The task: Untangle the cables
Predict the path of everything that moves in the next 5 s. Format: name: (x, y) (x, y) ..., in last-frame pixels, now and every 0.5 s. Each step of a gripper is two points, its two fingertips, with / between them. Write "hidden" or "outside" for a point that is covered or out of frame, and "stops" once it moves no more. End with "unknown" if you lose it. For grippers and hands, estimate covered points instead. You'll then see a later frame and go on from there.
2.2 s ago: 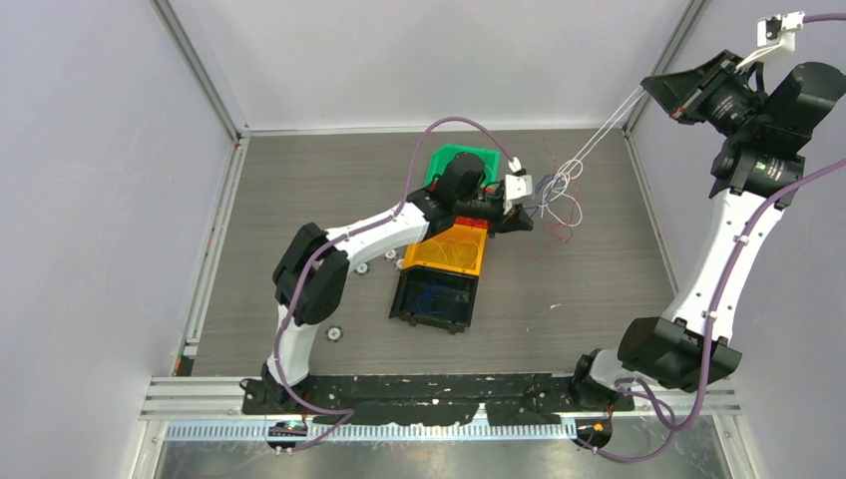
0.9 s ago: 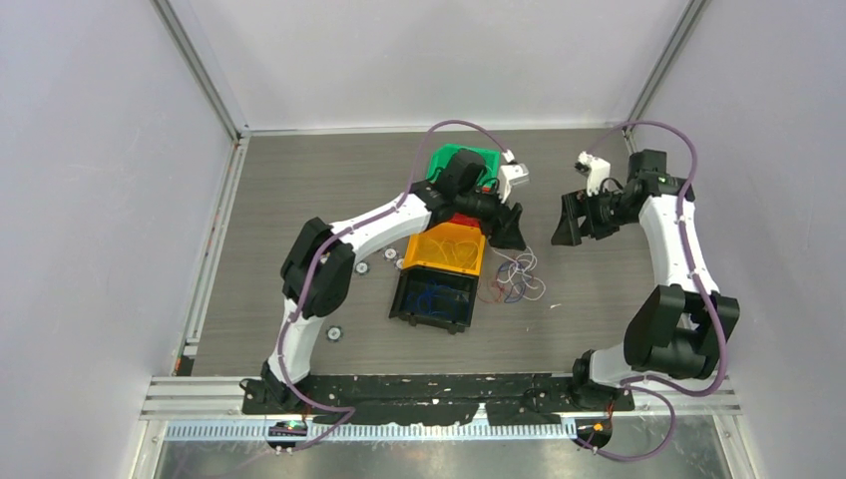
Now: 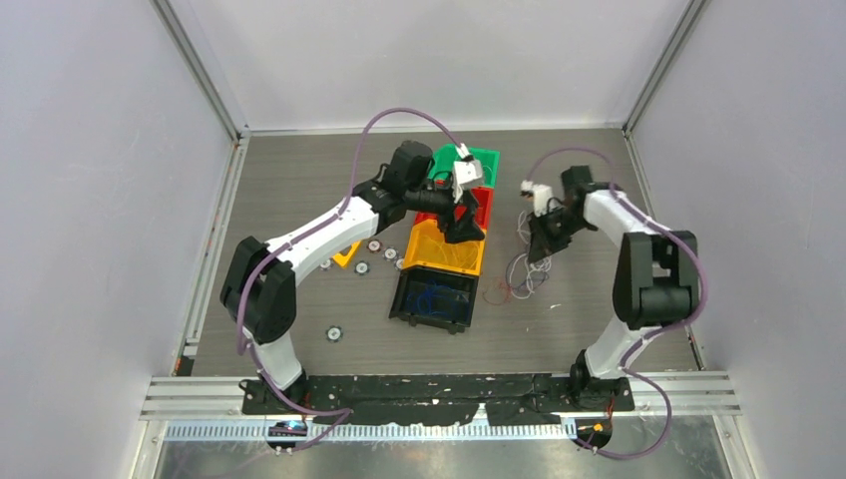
white cable: (529, 263) (529, 201) (524, 181) (528, 170) (513, 204) (498, 239) (493, 266) (491, 256) (490, 232) (487, 217) (506, 232)
red cable: (501, 288) (514, 248) (515, 238) (506, 220) (494, 235) (482, 249) (485, 250) (485, 239) (485, 220) (486, 208) (494, 203)
blue cable: (529, 278) (532, 227) (530, 198) (522, 180) (510, 208) (499, 237) (500, 260) (496, 246) (495, 219) (497, 208) (511, 226)
robot's left gripper: (480, 209)/(486, 237) (498, 214)/(499, 249) (503, 213)/(506, 245) (496, 210)/(507, 239) (510, 213)/(510, 214) (472, 230)/(473, 231) (482, 219)/(482, 220) (488, 210)/(488, 211) (488, 206)/(489, 207) (487, 189)/(488, 190) (487, 174)/(487, 176)
robot's right gripper: (530, 260)/(531, 259) (532, 203)/(533, 202) (529, 181)/(530, 180) (534, 154)/(535, 154) (548, 147)/(549, 147) (585, 140)/(587, 141) (540, 202)/(561, 196) (497, 257)/(513, 247) (485, 237)/(494, 238) (491, 236)/(492, 236) (525, 229)/(543, 230)

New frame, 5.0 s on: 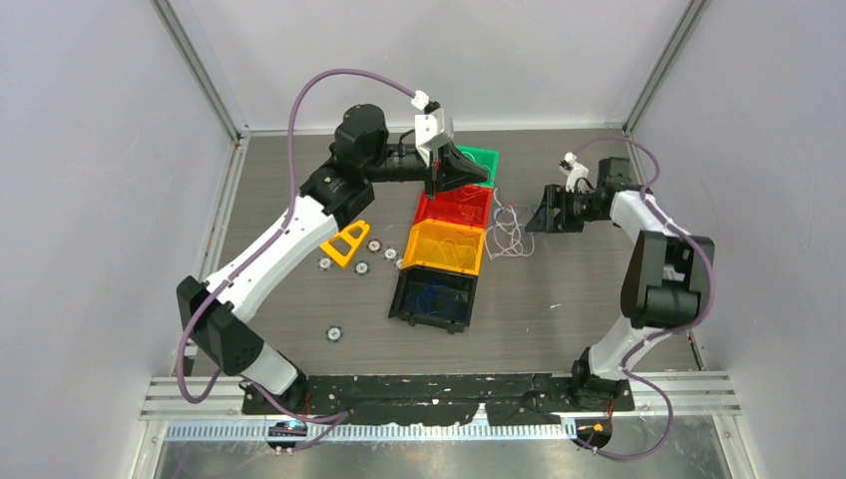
white cable: (506, 233) (501, 243) (520, 240) (538, 237) (538, 237) (539, 237) (541, 237) (541, 237) (546, 226) (546, 202) (542, 192)
red cable: (494, 202) (502, 205) (495, 153) (487, 101) (476, 146) (465, 168) (457, 196) (458, 205) stops
blue cable: (512, 226) (508, 243) (533, 234) (556, 226) (559, 226) (559, 226) (561, 226) (562, 226) (564, 213) (563, 195) (581, 192)
robot's left gripper: (487, 175)/(487, 176) (505, 174)/(505, 175) (512, 147)/(512, 148) (492, 76)/(492, 77) (484, 127)/(485, 128) (476, 153)/(477, 153) (460, 166)/(461, 166) (452, 182)/(462, 183) (462, 157)/(485, 178) (528, 191)/(531, 222) (514, 204)/(514, 205)
robot's right gripper: (525, 229)/(543, 230) (511, 225)/(532, 202) (502, 216)/(509, 211) (546, 237)/(548, 236) (549, 233)/(551, 233) (549, 238)/(552, 237) (551, 236)/(554, 236) (552, 238)/(555, 237) (552, 217)/(554, 217) (548, 198)/(549, 197) (563, 190)/(566, 189)

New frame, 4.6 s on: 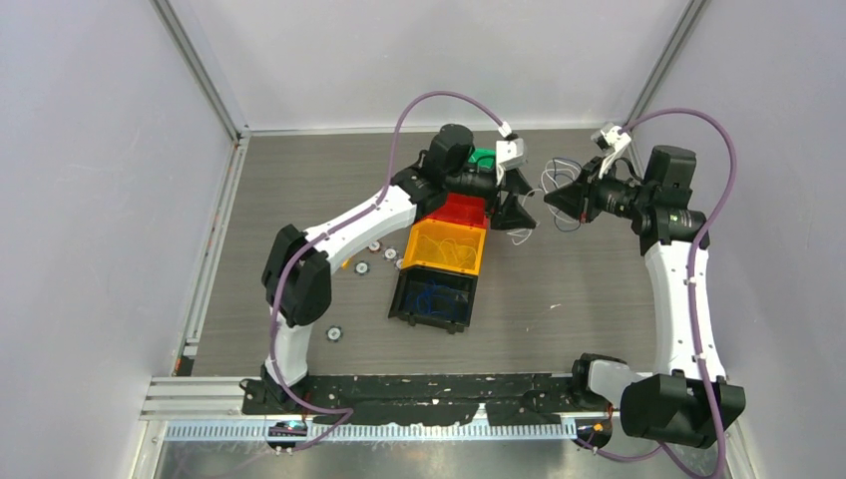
white cable: (546, 198) (541, 191) (523, 179) (516, 144) (510, 134) (498, 140) (467, 147) (482, 140) (485, 117) (490, 119) (467, 125)
blue cable: (563, 192) (584, 192) (606, 207) (605, 248) (598, 262) (601, 258) (601, 258) (601, 258) (601, 258) (601, 258) hidden
robot's left gripper: (533, 194)/(535, 222) (508, 203)/(509, 204) (498, 148)/(498, 149) (487, 92)/(487, 93) (476, 62)/(477, 63) (479, 62)/(480, 63) (486, 67)/(487, 68) (492, 56)/(492, 57) (468, 95)/(469, 95) (478, 90)/(479, 90) (475, 122)/(476, 122)
robot's right gripper: (547, 197)/(548, 196) (570, 188)/(572, 187) (594, 209)/(599, 209) (591, 243)/(597, 242) (581, 246)/(602, 246) (569, 194)/(596, 182) (510, 169)/(530, 143) (460, 159)/(476, 134) (495, 80)/(496, 79) (488, 4)/(489, 4) (464, 30)/(465, 29)

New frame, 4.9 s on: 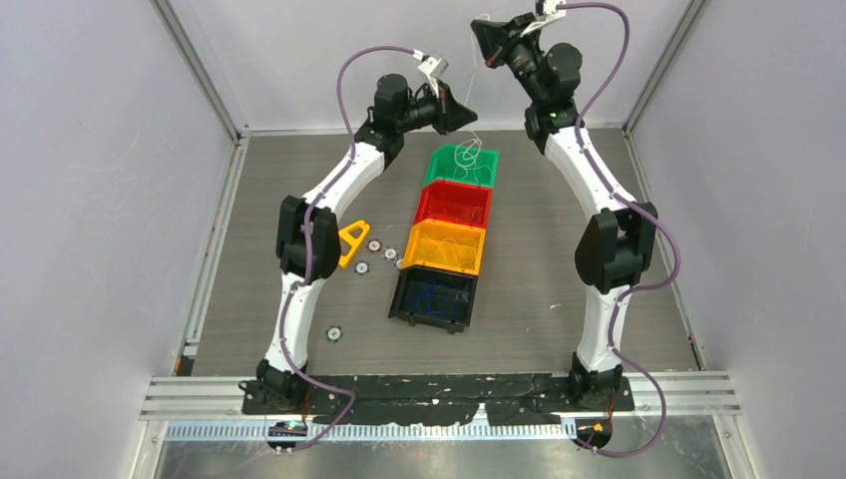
white cable: (471, 124) (447, 129) (454, 145) (471, 159) stops
robot's left gripper: (476, 115)/(477, 115) (449, 121)/(450, 122) (454, 119)/(454, 119) (465, 140)/(466, 140) (455, 165)/(456, 165) (445, 162)/(463, 160) (411, 128)/(430, 129) (406, 129)/(426, 131) (405, 120)/(426, 122) stops
robot's right gripper: (471, 24)/(472, 24) (440, 40)/(441, 40) (460, 77)/(461, 77) (482, 96)/(483, 96) (474, 116)/(475, 116) (468, 149)/(469, 149) (457, 167)/(458, 167) (440, 172)/(454, 164) (453, 168)/(475, 153) (473, 154)/(494, 143) (477, 162)/(494, 154)

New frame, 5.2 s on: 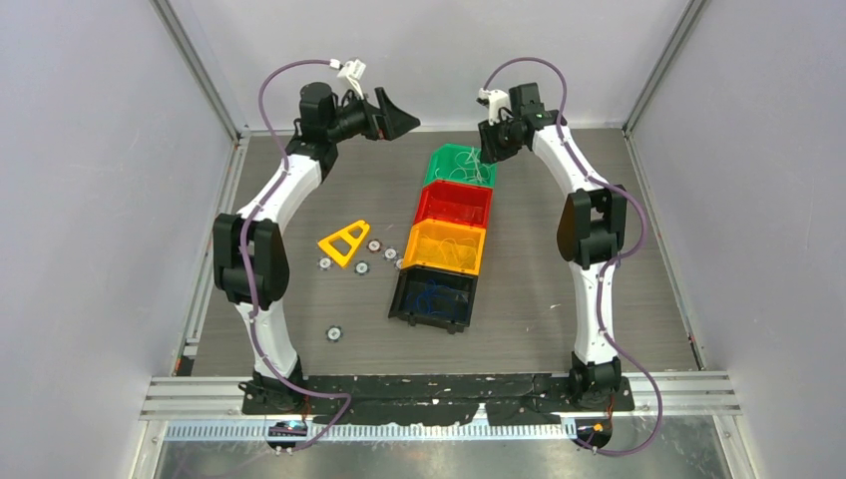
blue cable: (601, 258) (601, 258) (601, 258) (601, 258) (601, 258) hidden (601, 258) (598, 255) (576, 212) (534, 149) (514, 139)
robot's left gripper: (397, 118)/(418, 120) (395, 118)/(415, 119) (389, 116)/(409, 116) (383, 115)/(402, 112) (382, 111)/(401, 109) (379, 108)/(404, 114) (371, 140)/(397, 156) (362, 155)/(388, 177) (369, 149)/(392, 175) (457, 134)/(469, 175) (489, 158)/(499, 175)
robot's right gripper: (480, 162)/(487, 158) (472, 164)/(483, 158) (470, 169)/(474, 167) (458, 178)/(461, 176) (452, 173)/(464, 161) (508, 156)/(535, 136) (590, 257)/(617, 247) (606, 247)/(614, 242) (595, 191)/(596, 190) (549, 131)/(550, 130) (529, 117)/(530, 116)

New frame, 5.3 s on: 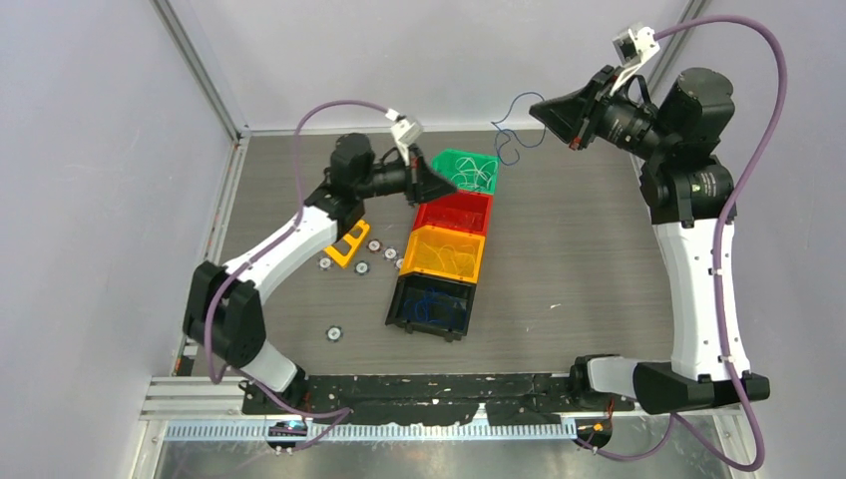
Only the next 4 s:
blue cable: (516, 128) (446, 207) (439, 270) (441, 298) (439, 306) stops
robot's left gripper: (456, 186)/(457, 187) (409, 236)/(409, 237) (361, 223)/(381, 256) (345, 219)/(372, 247) (337, 219)/(366, 244) (336, 219)/(366, 243) (340, 213)/(369, 237) (338, 183)/(369, 202) (303, 203)/(338, 208)
robot's right gripper: (533, 108)/(534, 107) (476, 184)/(477, 183) (451, 245)/(451, 244) (445, 280)/(445, 279) (438, 302)/(438, 301) (453, 304)/(453, 303) (448, 297)/(448, 278) (456, 245)/(471, 208) (556, 213)/(591, 207)

